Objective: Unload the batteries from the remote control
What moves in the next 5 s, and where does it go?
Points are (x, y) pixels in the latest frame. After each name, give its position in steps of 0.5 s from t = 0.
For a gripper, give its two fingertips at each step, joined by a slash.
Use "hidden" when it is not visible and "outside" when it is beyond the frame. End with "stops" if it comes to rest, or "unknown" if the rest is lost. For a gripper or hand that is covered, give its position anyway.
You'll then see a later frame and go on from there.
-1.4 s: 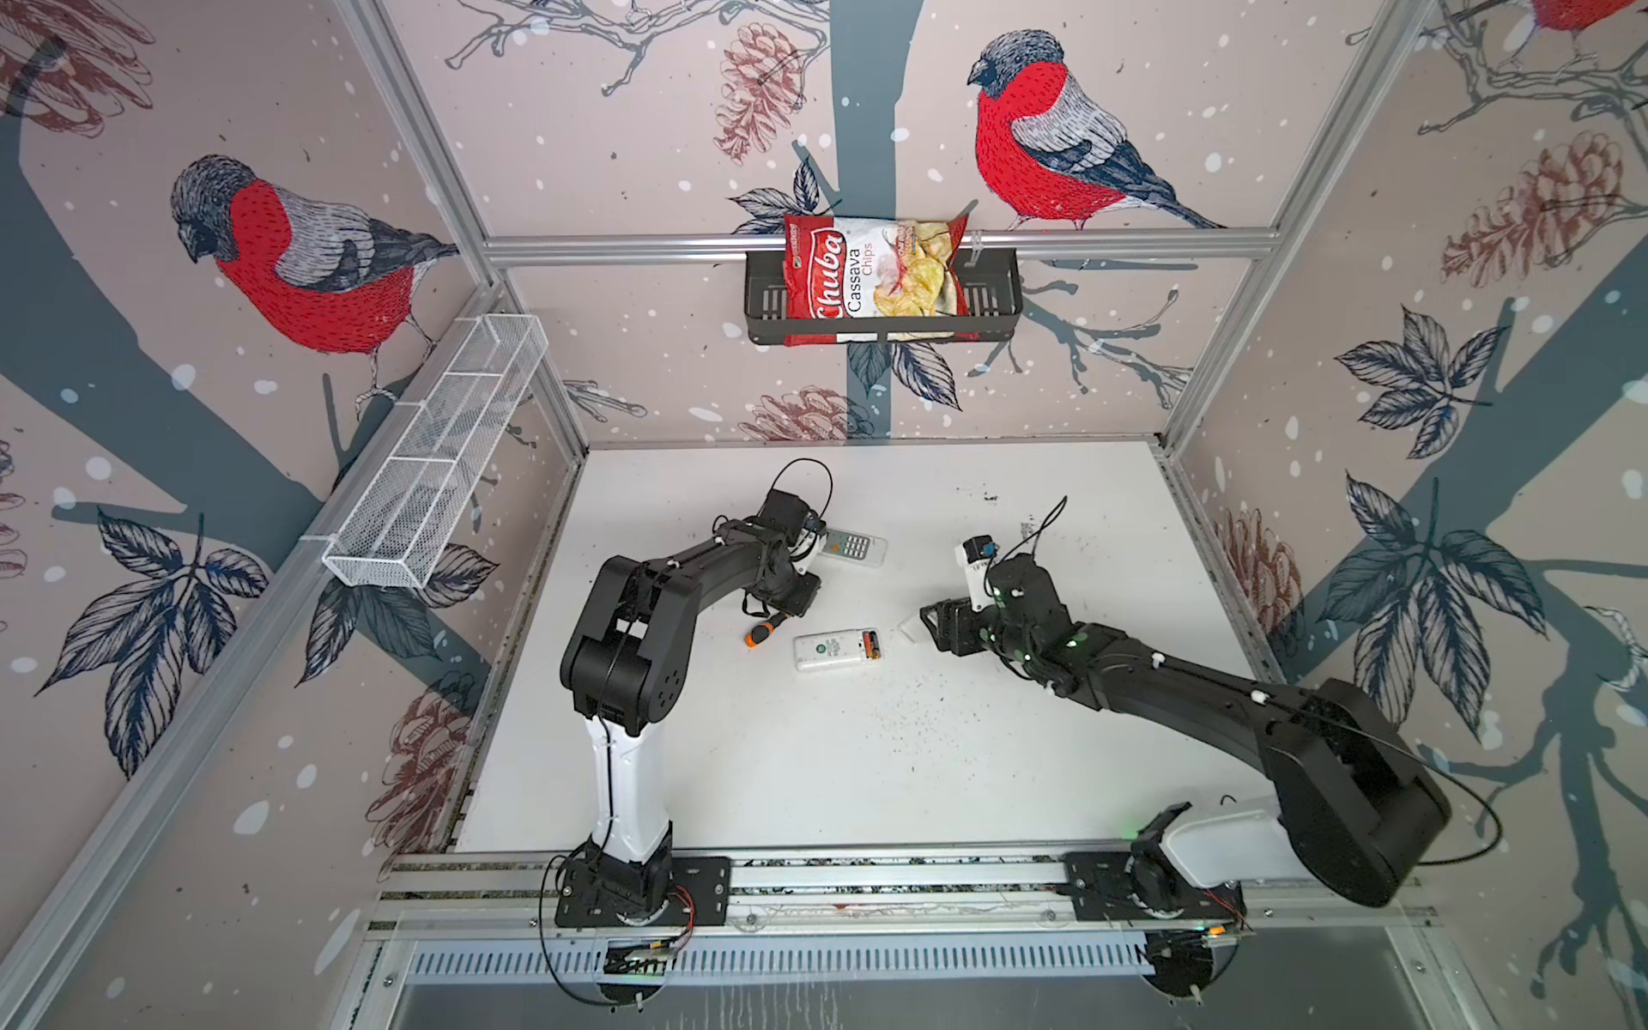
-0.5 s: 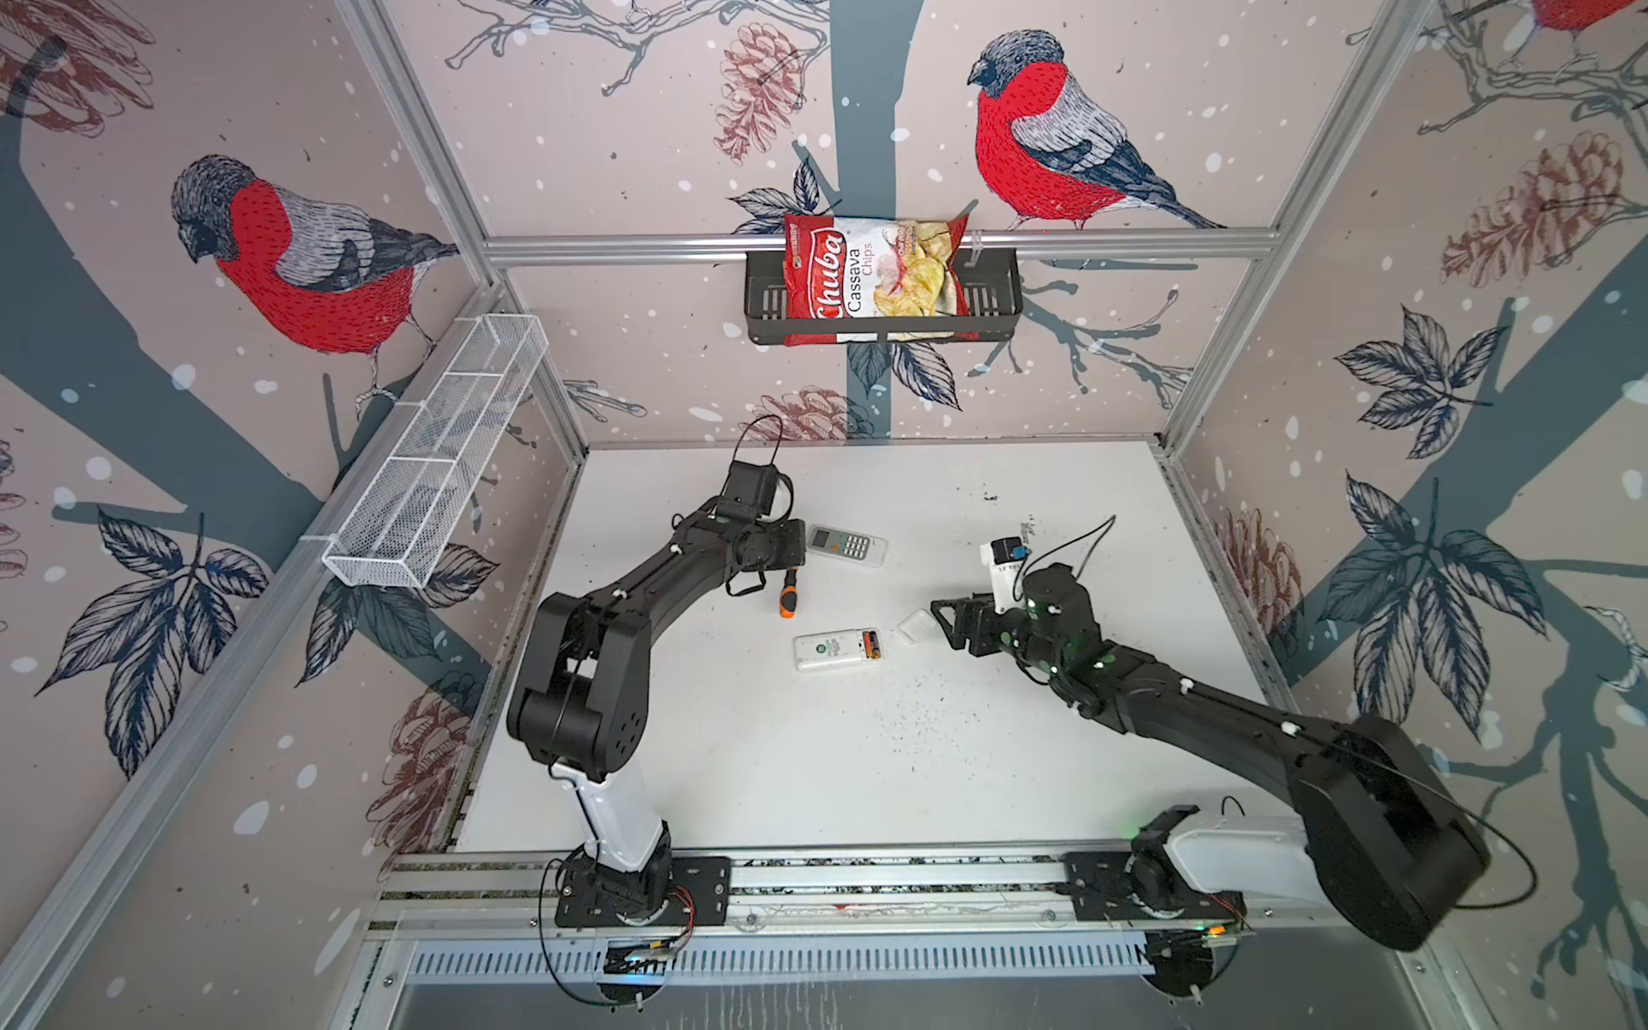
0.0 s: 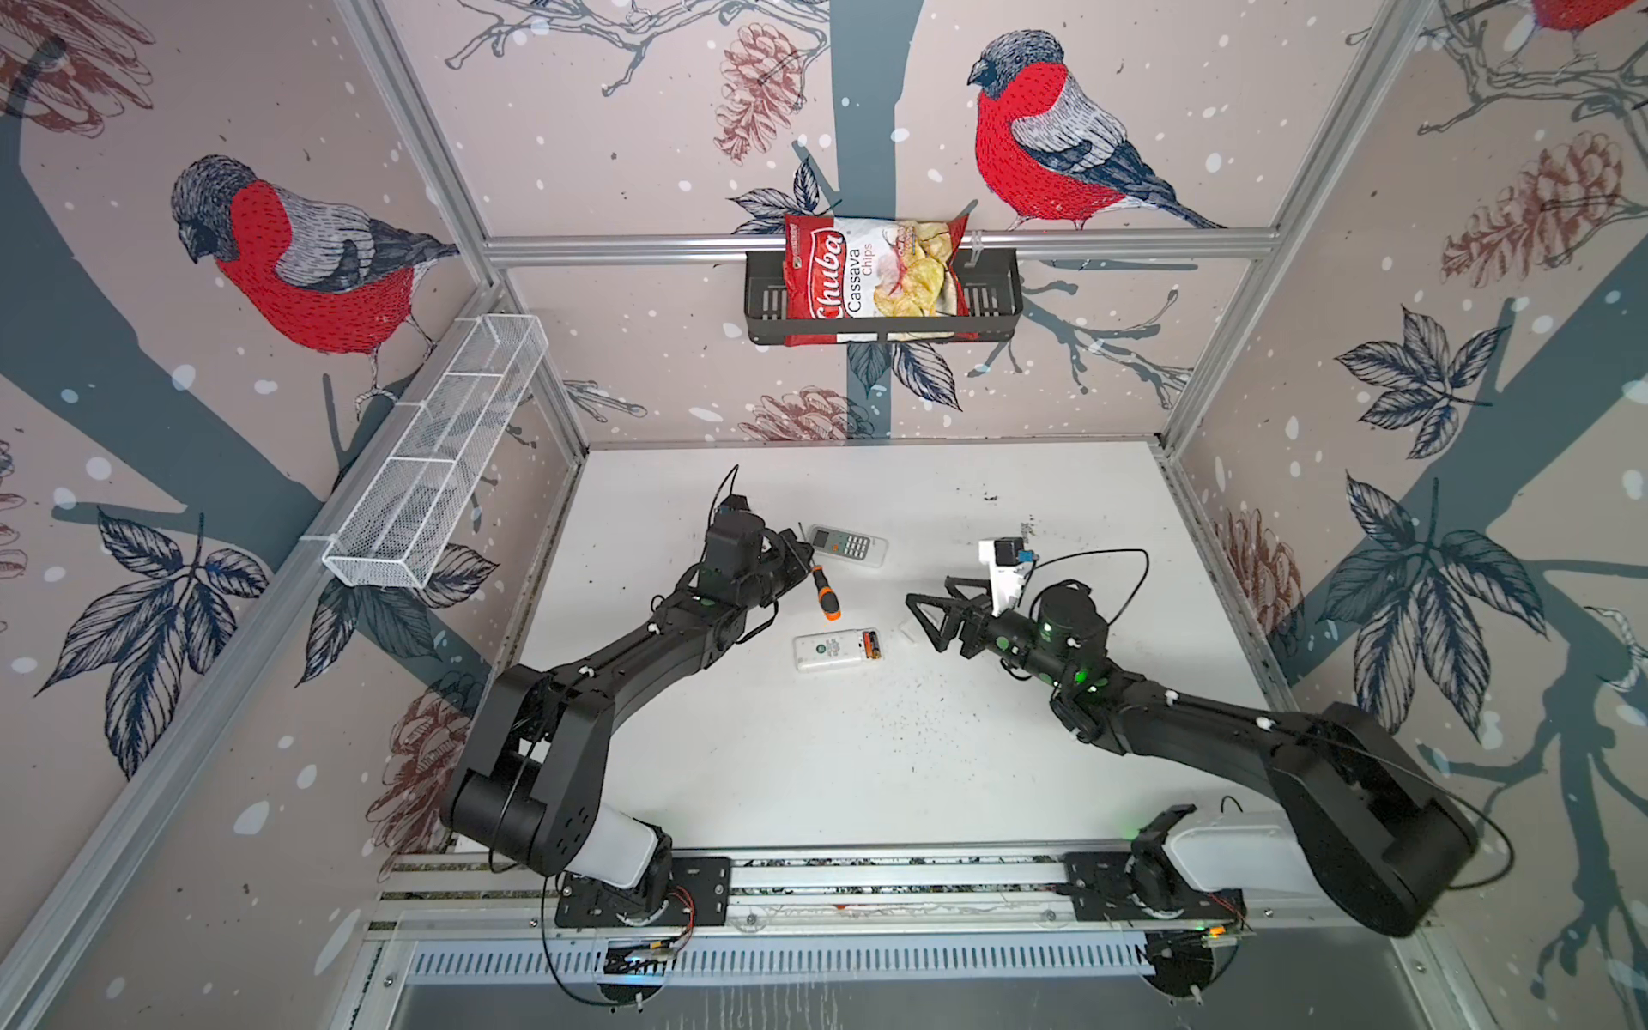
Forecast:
orange and black screwdriver: (819, 582) (832, 556) (845, 530) (854, 518) (857, 518) (860, 520) (859, 519) (856, 516) (857, 529) (853, 543) (845, 548)
robot's left gripper: (810, 547)/(811, 547) (830, 520)/(831, 520) (836, 498)/(836, 497) (842, 496)/(842, 495) (842, 492)/(842, 492) (843, 495)/(844, 494) (841, 498)/(841, 497) (821, 525)/(834, 510) (793, 545)/(805, 530) (800, 545)/(802, 542) (792, 558)/(793, 557)
robot's right gripper: (908, 597)/(944, 581) (893, 559)/(916, 549) (874, 532)/(891, 527) (864, 527)/(871, 525) (852, 522)/(858, 522) (853, 514)/(855, 515) (853, 515)/(855, 515) (847, 519)/(853, 516) (850, 536)/(859, 528) (843, 548)/(852, 539) (840, 551)/(851, 540)

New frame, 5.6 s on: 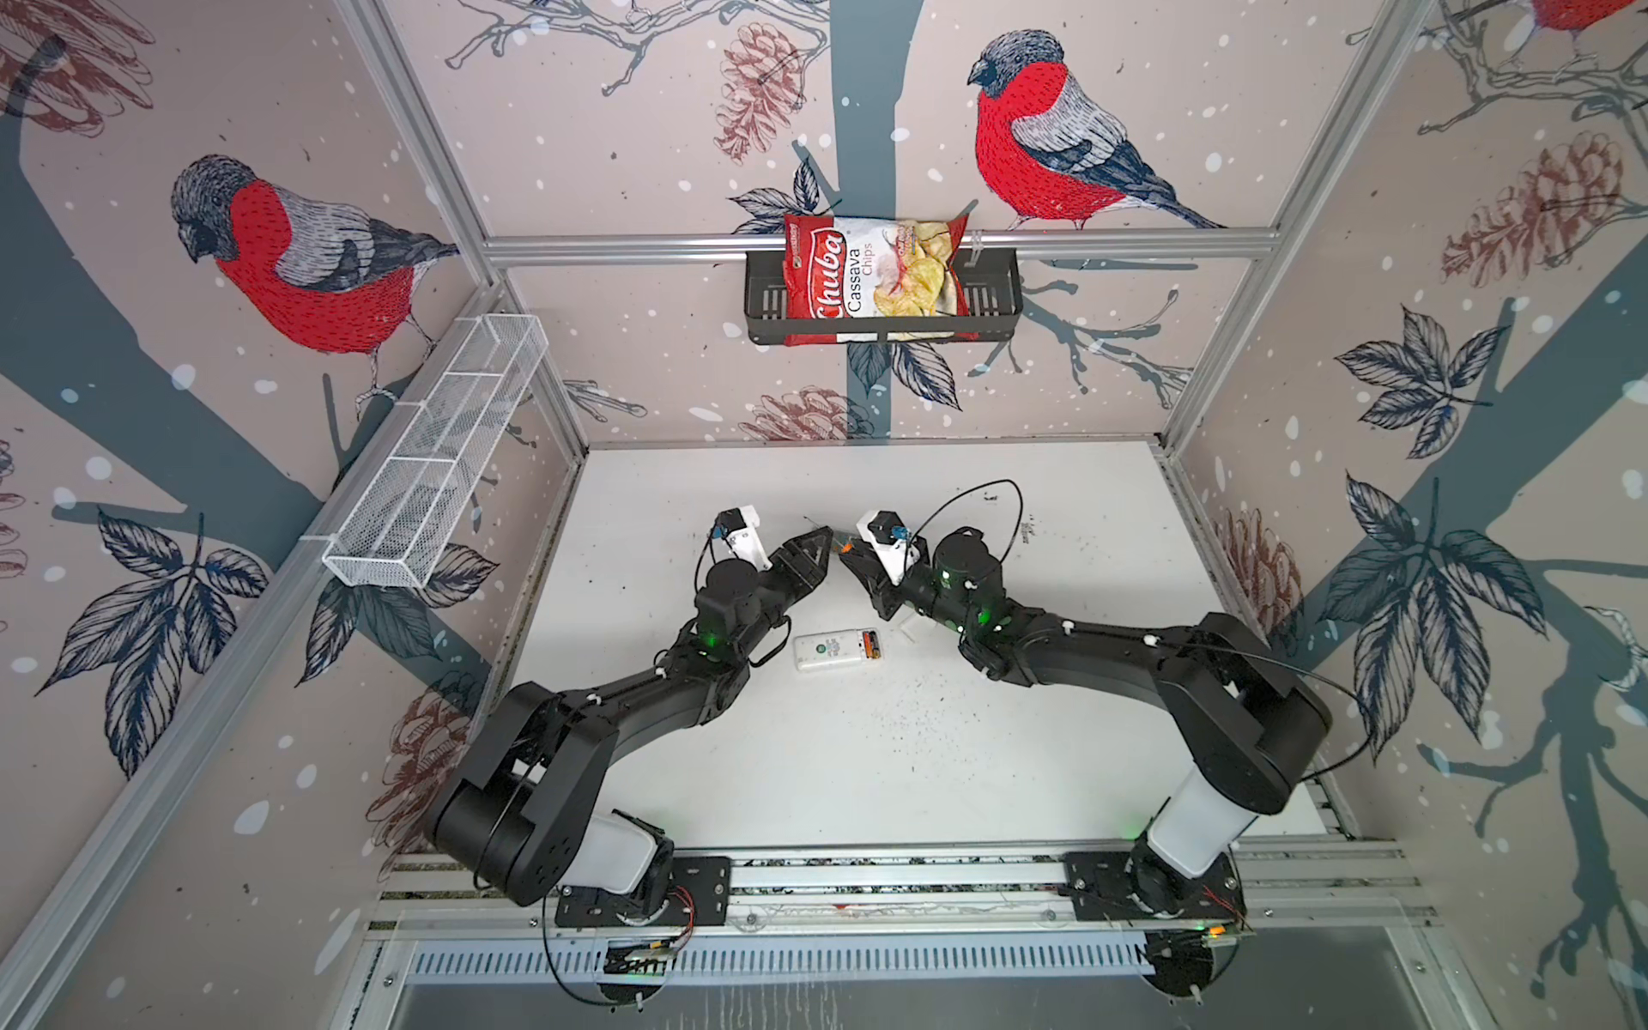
orange and black screwdriver: (845, 551) (844, 566) (849, 568) (852, 560) (855, 552) (854, 551) (856, 550) (879, 558) (919, 580) (941, 608) (938, 630)
robot's left gripper: (814, 542)/(830, 530) (836, 532)/(838, 530) (830, 542)/(831, 541) (834, 523)/(835, 522) (829, 517)/(830, 516) (827, 519)/(828, 518) (827, 517)/(827, 516) (815, 519)/(835, 502) (774, 565)/(814, 549) (786, 661)/(845, 666) (768, 674)/(827, 677)
robot's right gripper: (840, 556)/(851, 544) (843, 571)/(854, 559) (855, 568)/(885, 538) (878, 556)/(880, 546) (854, 550)/(852, 548) (848, 549)/(847, 549) (848, 548)/(848, 548) (873, 535)/(873, 535) (916, 563)/(922, 562) (951, 619)/(960, 616) (939, 635)/(948, 631)

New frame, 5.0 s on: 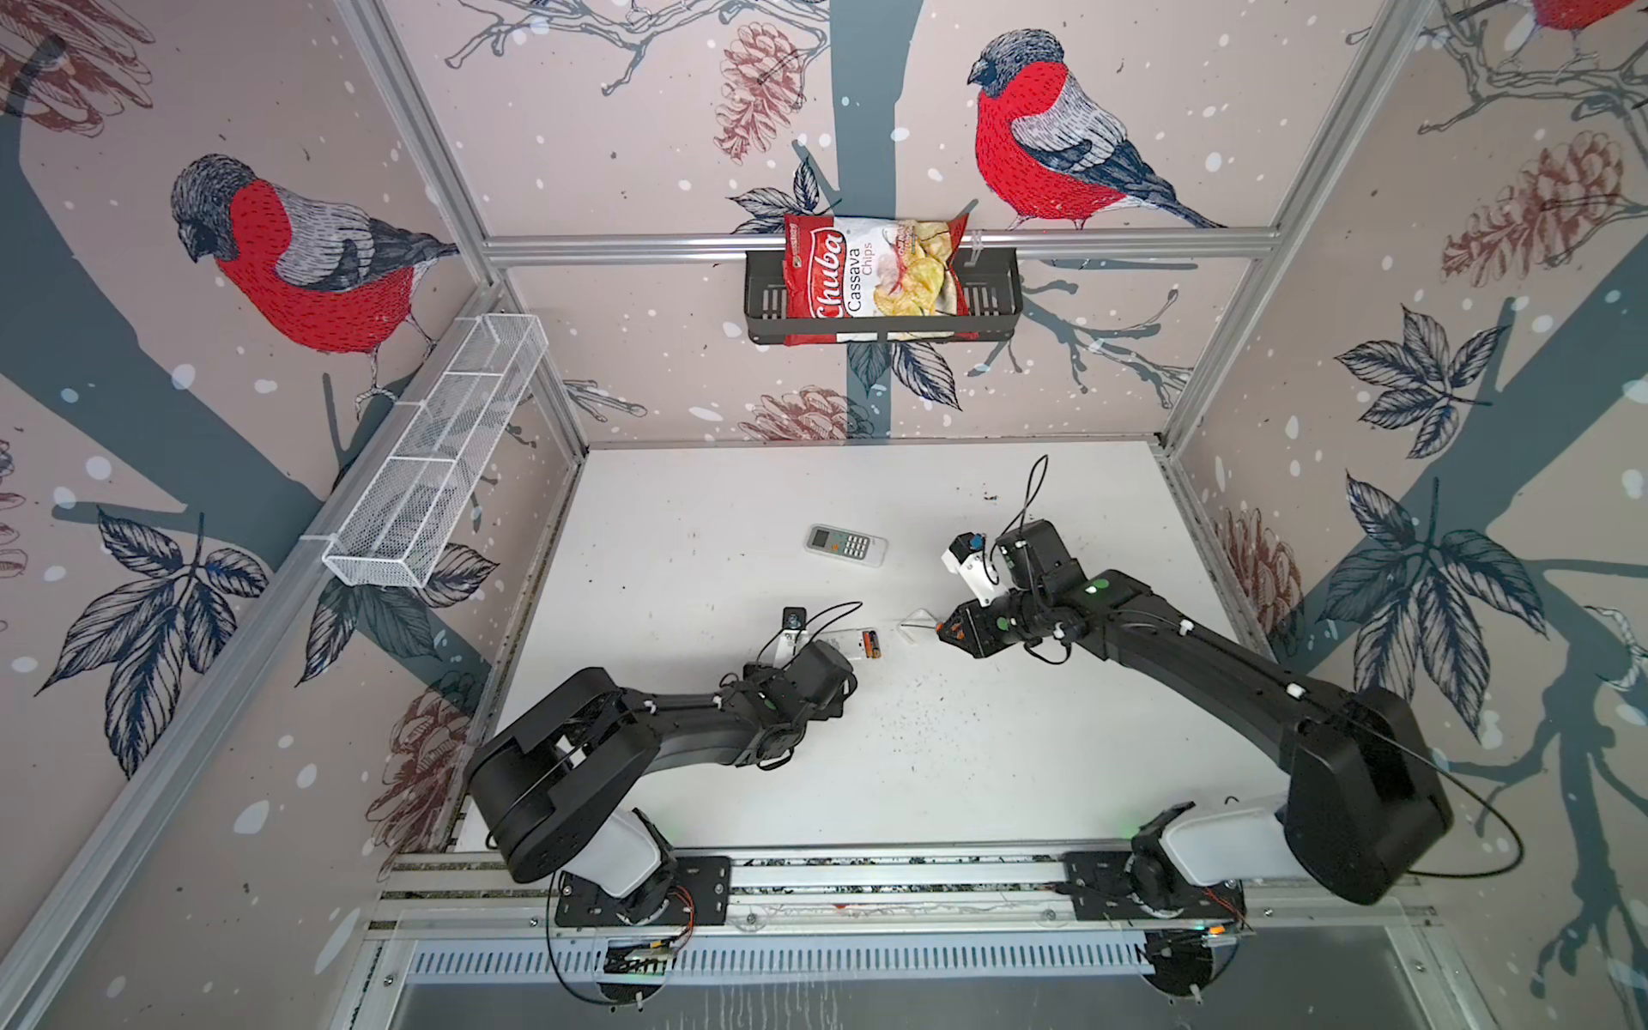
orange and black screwdriver: (937, 631) (927, 647) (917, 655) (909, 651) (906, 651) (904, 649) (902, 646) (902, 640) (905, 635) (908, 644) (905, 653)
robot's left gripper: (768, 672)/(828, 675) (764, 662)/(824, 660) (766, 635)/(818, 630) (779, 636)/(833, 635) (789, 634)/(839, 633) stops
robot's right gripper: (939, 635)/(948, 632) (929, 654)/(937, 649) (918, 661)/(927, 656) (909, 655)/(918, 650) (906, 655)/(915, 650) (904, 653)/(913, 648) (899, 652)/(907, 647) (902, 643)/(910, 639) (902, 635)/(911, 630) (906, 640)/(914, 636) (903, 663)/(912, 658)

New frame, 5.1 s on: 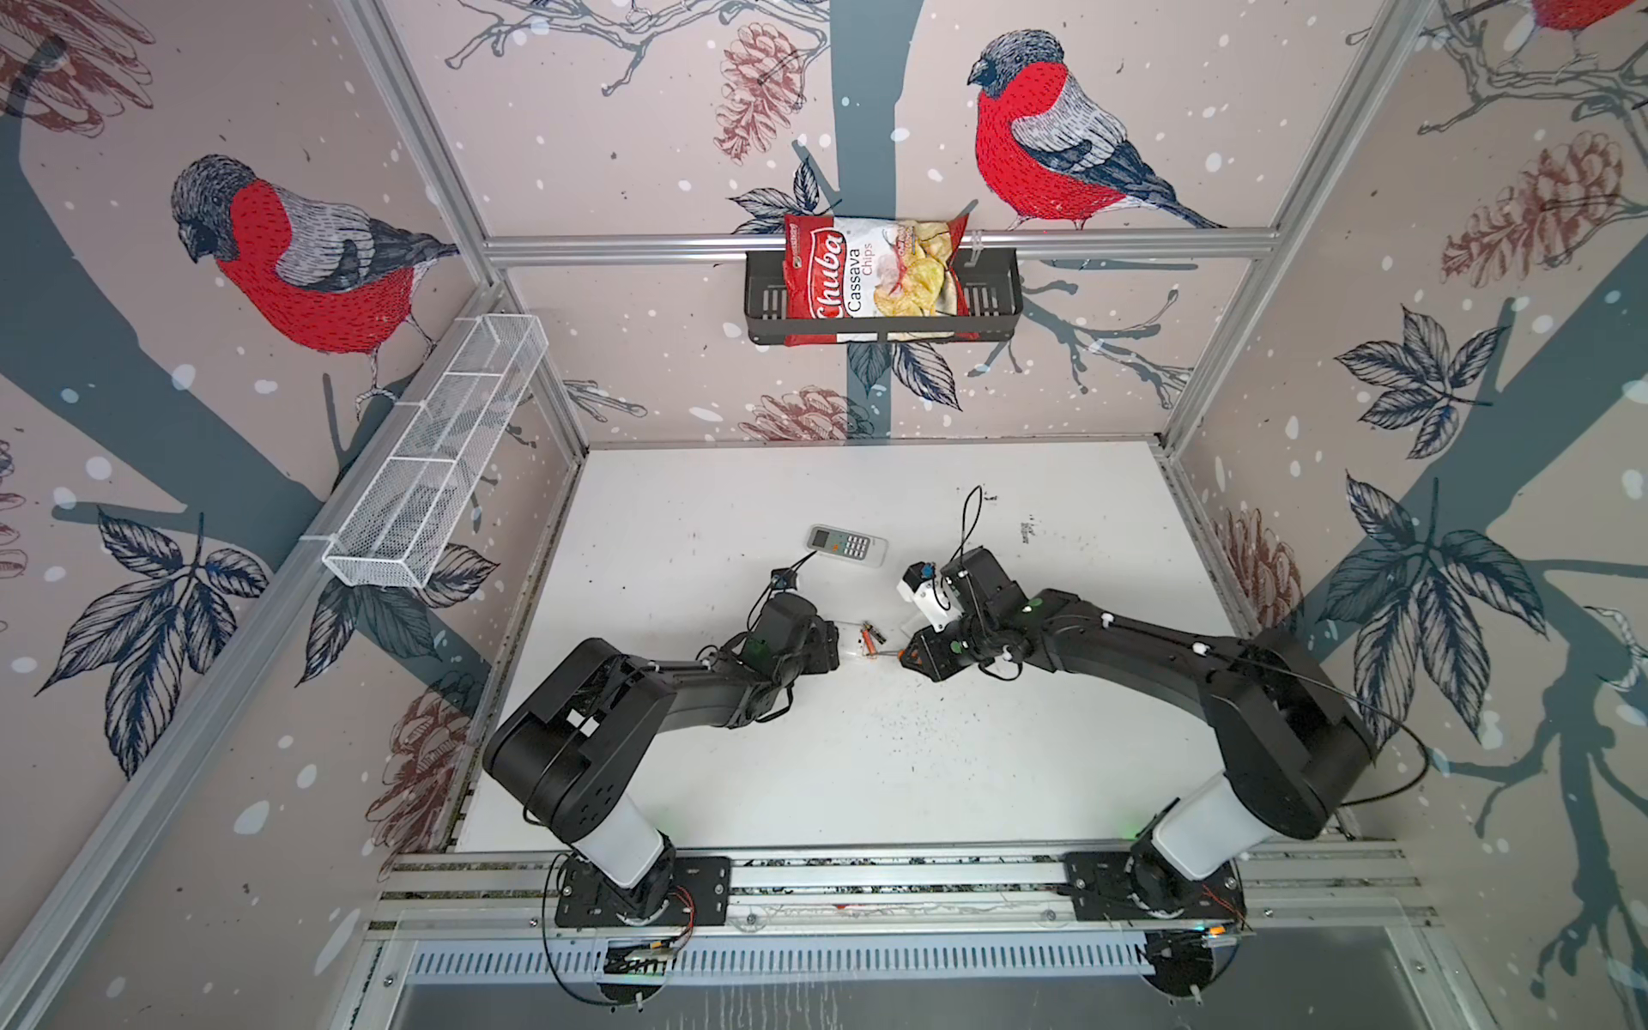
orange and black screwdriver: (904, 654) (909, 641) (910, 639) (906, 641) (902, 641) (900, 635) (899, 629) (898, 623) (895, 633) (889, 628) (899, 615)
orange battery: (868, 641) (868, 628) (868, 628) (868, 628) (866, 627) (863, 624) (859, 620) (855, 618) (855, 618) (856, 616) (860, 605)
robot's left gripper: (796, 636)/(836, 632) (795, 635)/(836, 632) (798, 635)/(837, 632) (804, 632)/(841, 629) (809, 633)/(848, 632) (827, 645)/(862, 648) stops
robot's right gripper: (902, 661)/(910, 656) (906, 644)/(915, 639) (905, 642)/(914, 638) (905, 645)/(913, 641) (899, 648)/(908, 644) (898, 645)/(906, 641) (896, 634)/(905, 630) (893, 628)/(902, 625) (891, 643)/(900, 640) (883, 631)/(891, 628) (889, 621)/(897, 618)

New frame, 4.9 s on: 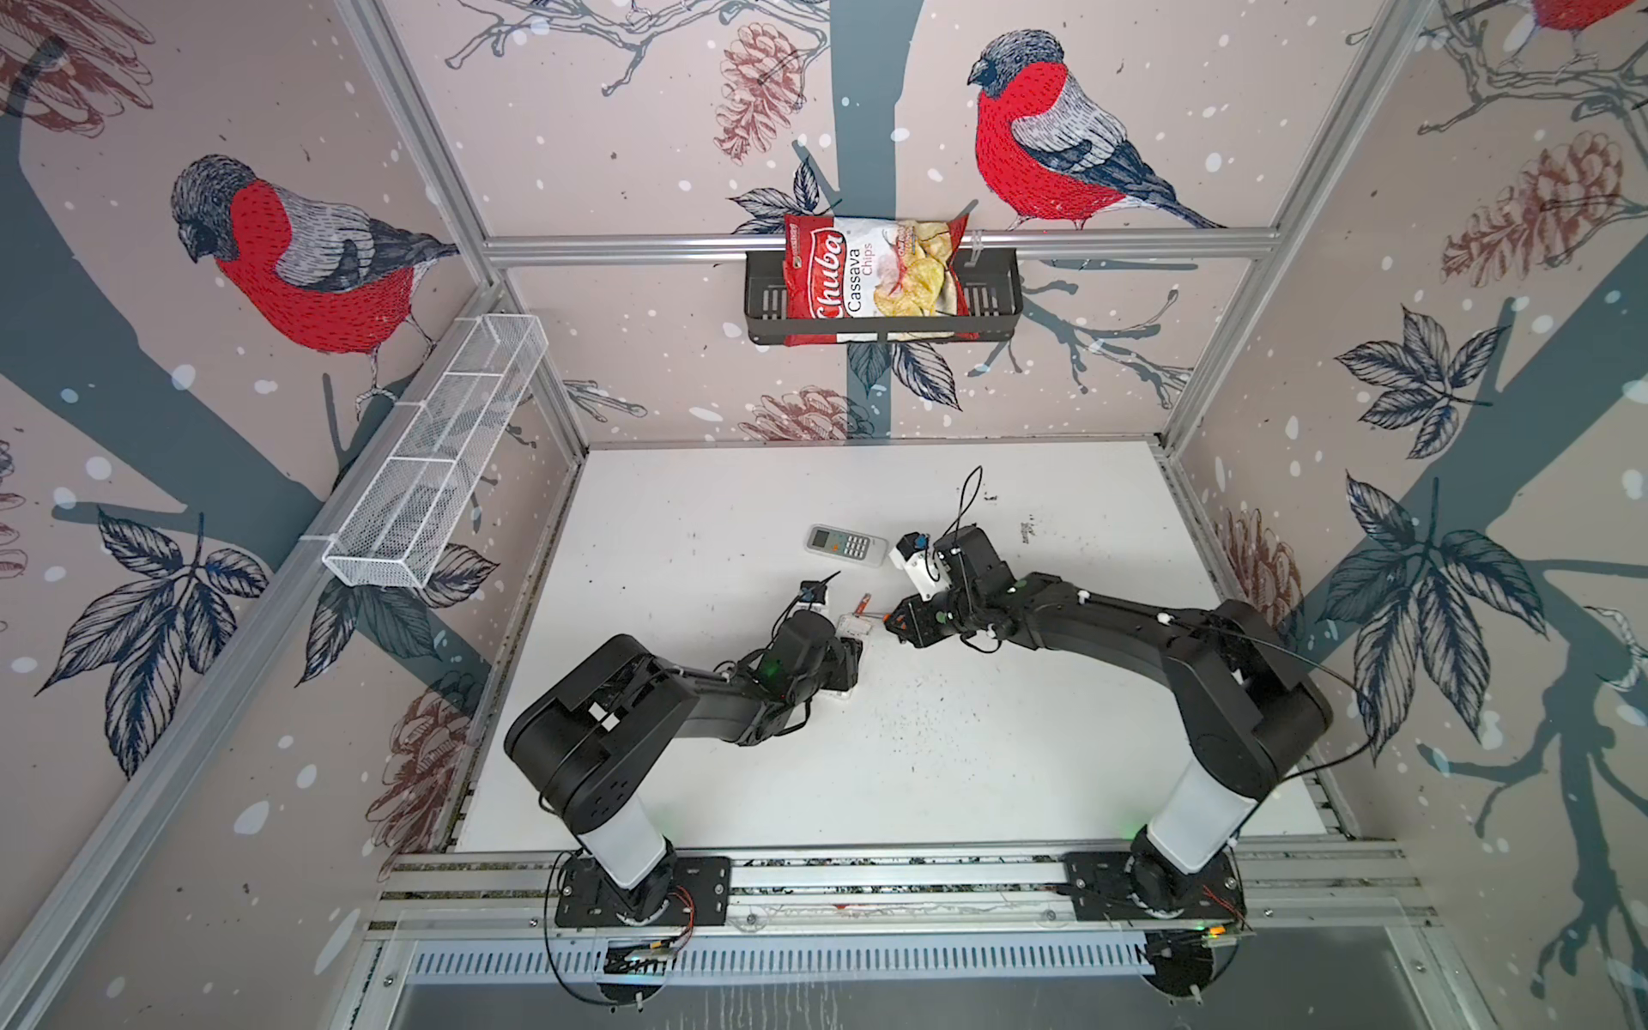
orange and black screwdriver: (891, 618) (953, 595) (984, 610) (972, 613) (957, 623) stops
robot's left gripper: (828, 647)/(860, 649) (783, 620)/(842, 619) (780, 582)/(841, 582) (787, 572)/(844, 569) (791, 568)/(845, 558) (804, 558)/(855, 544) (826, 522)/(874, 510) (849, 511)/(891, 505) (845, 517)/(886, 518) stops
robot's right gripper: (886, 624)/(895, 621) (949, 601)/(959, 600) (977, 613)/(988, 614) (970, 624)/(995, 628) (966, 617)/(1003, 622) (959, 612)/(998, 616) (953, 614)/(991, 618) (951, 614)/(989, 617) (942, 618)/(980, 619) stops

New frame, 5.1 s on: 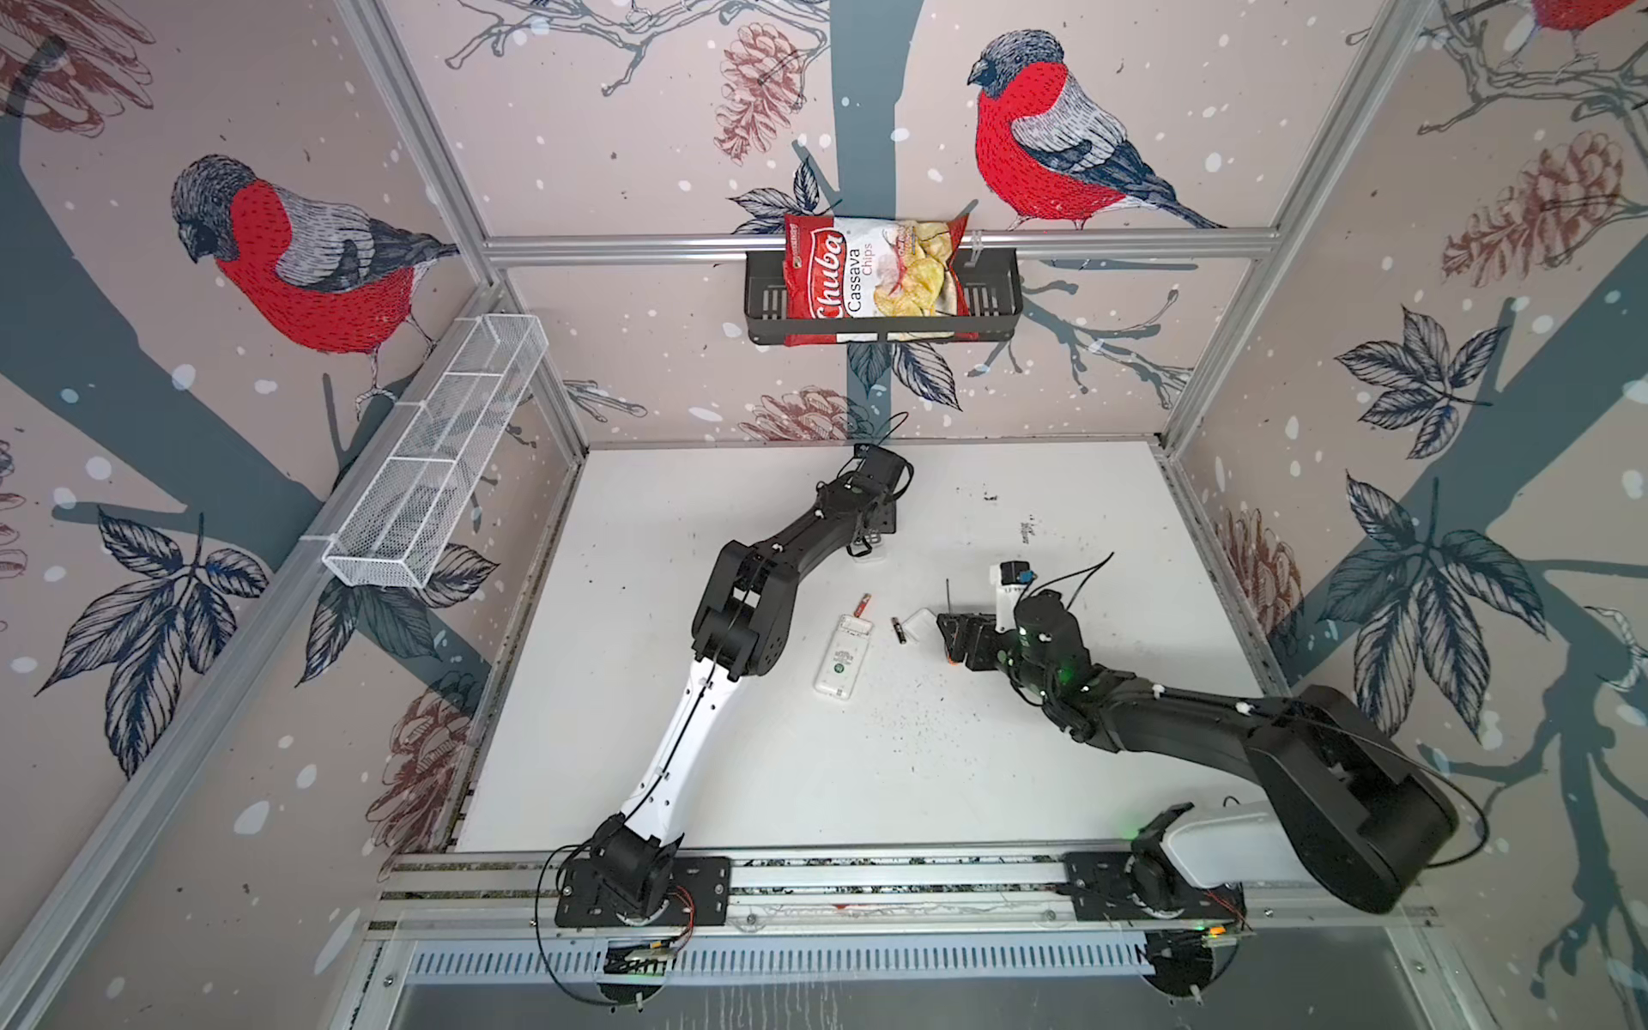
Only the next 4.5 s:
white remote with grey buttons: (863, 530) (861, 530) (850, 524) (852, 514) (874, 511) (887, 507) (895, 505) (902, 505) (904, 510) (904, 519)
robot's left gripper: (844, 512)/(880, 513) (849, 513)/(876, 513) (847, 513)/(877, 512) (851, 487)/(874, 482) (882, 477)/(895, 474) (897, 478)/(904, 475) (914, 477)/(919, 475) (917, 475)/(922, 476) (918, 479)/(922, 480) (878, 471)/(896, 468)
robot's right gripper: (939, 618)/(976, 619) (939, 618)/(976, 619) (945, 599)/(988, 599) (916, 559)/(934, 549) (886, 534)/(891, 520) (879, 521)/(879, 510) (882, 516)/(883, 507) (888, 512)/(887, 508) (889, 517)/(888, 512) (892, 530)/(896, 523)

